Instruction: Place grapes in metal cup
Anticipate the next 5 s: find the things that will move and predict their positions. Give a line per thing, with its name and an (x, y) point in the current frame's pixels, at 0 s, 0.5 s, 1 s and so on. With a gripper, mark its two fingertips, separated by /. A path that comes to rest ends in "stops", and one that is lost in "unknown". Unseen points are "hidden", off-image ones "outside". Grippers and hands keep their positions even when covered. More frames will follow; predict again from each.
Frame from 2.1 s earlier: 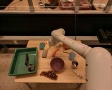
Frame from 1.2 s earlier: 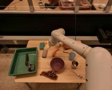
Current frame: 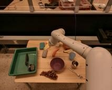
bunch of dark red grapes: (50, 75) (50, 75) (50, 75) (50, 75) (50, 75) (50, 75) (50, 75) (50, 75) (50, 75) (50, 75) (47, 73)
robot's right gripper: (53, 45)/(45, 50) (53, 46)/(45, 53) (52, 52)/(46, 62) (49, 58)/(45, 70) (49, 59)/(45, 71) (45, 63)/(42, 75) (44, 66)/(41, 78) (46, 68)/(43, 81) (45, 69)/(43, 81) (43, 73)/(43, 76) (41, 72)/(41, 73)

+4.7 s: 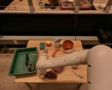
bunch of dark red grapes: (49, 74) (45, 72) (44, 65) (47, 62) (51, 59) (57, 54) (63, 50) (70, 49) (73, 52) (74, 54) (74, 55)
robot's right gripper: (42, 74)/(42, 75) (40, 69)/(40, 69) (41, 61)/(41, 62) (45, 57)/(45, 58) (46, 55)/(46, 55) (54, 43)/(53, 44) (61, 42)/(61, 43) (70, 43)/(69, 44) (73, 46)/(73, 47) (75, 49)/(75, 49) (75, 49)/(75, 49)

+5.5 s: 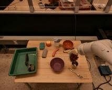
bunch of dark red grapes: (74, 56) (76, 56) (78, 56) (79, 58) (80, 59) (79, 59) (78, 60) (77, 61) (76, 61) stops
robot's right gripper: (74, 50)/(73, 51) (76, 50)/(76, 50) (80, 51)/(79, 52) (81, 52)/(80, 52) (81, 53)/(80, 53) (80, 54)/(80, 54) (79, 54)/(78, 55) (78, 55)/(77, 55) (77, 56)/(77, 56) (77, 56)/(76, 57) (77, 57)/(76, 58)

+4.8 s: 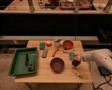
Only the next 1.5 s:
robot's right gripper: (77, 57)/(76, 57) (77, 57)/(74, 59) (79, 54)/(72, 60) (80, 53)/(71, 59)

